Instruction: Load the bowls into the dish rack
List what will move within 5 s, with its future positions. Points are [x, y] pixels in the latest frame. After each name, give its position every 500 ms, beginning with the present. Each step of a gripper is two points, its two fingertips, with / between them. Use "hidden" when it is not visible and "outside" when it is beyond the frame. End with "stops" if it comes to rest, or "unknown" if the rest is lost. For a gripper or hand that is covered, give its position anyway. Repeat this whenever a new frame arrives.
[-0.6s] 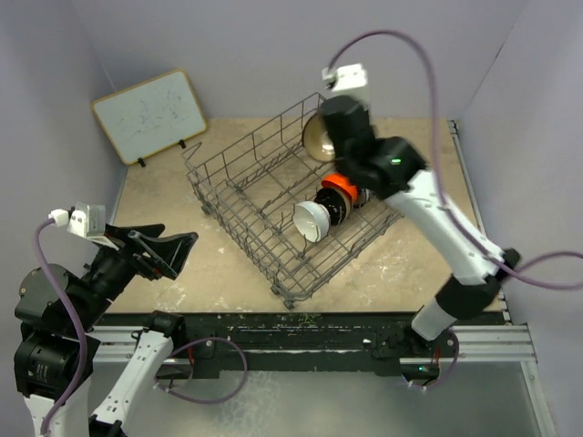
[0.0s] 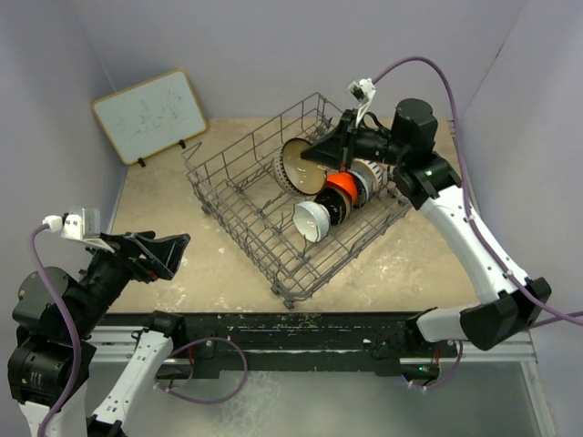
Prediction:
brown patterned bowl with tan interior: [301, 168] [320, 171] [339, 174] [344, 185] [343, 183] [337, 184] [335, 189] [331, 192] [323, 193] [325, 196] [323, 201]
robot's left gripper: [155, 231]/[187, 234] [158, 235]/[189, 237] [159, 233]/[190, 235] [158, 235]/[189, 236] [149, 241]/[181, 244] [141, 251]/[174, 254] [128, 263]/[160, 267] [119, 263]/[150, 265] [118, 266]/[149, 267] [113, 272]/[143, 274] [110, 275]/[140, 277]
robot's right gripper: [303, 151]/[303, 150] [346, 171]/[346, 171] [380, 168]/[380, 168] [369, 169]/[369, 169] [359, 178]/[360, 178] [350, 174]/[350, 174] [349, 175]/[349, 175] [338, 174]/[338, 174] [332, 179]/[332, 179] [330, 182]/[330, 182] [314, 193]/[318, 189]

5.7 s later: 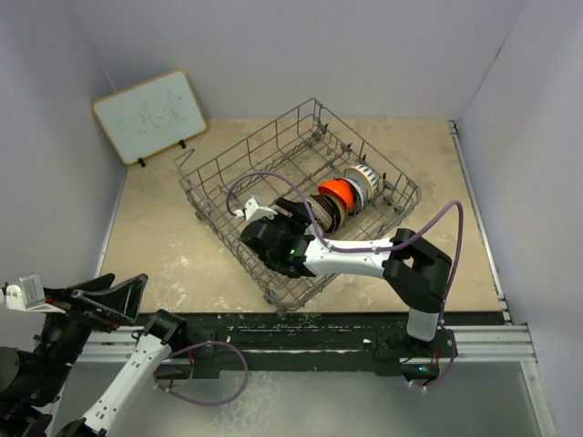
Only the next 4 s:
robot's left gripper: [113, 273]/[144, 274] [117, 265]/[149, 266] [121, 261]/[153, 261] [138, 250]/[170, 248] [144, 245]/[177, 244] [148, 245]/[181, 243] [149, 245]/[182, 243] [157, 241]/[191, 238] [155, 232]/[191, 225]
robot's right gripper: [292, 217]/[306, 202] [285, 220]/[308, 201] [291, 206]/[319, 190] [317, 195]/[318, 195] [321, 197]/[321, 197] [322, 199]/[322, 199] [328, 200]/[328, 200] [311, 185]/[344, 176] [307, 177]/[344, 168]

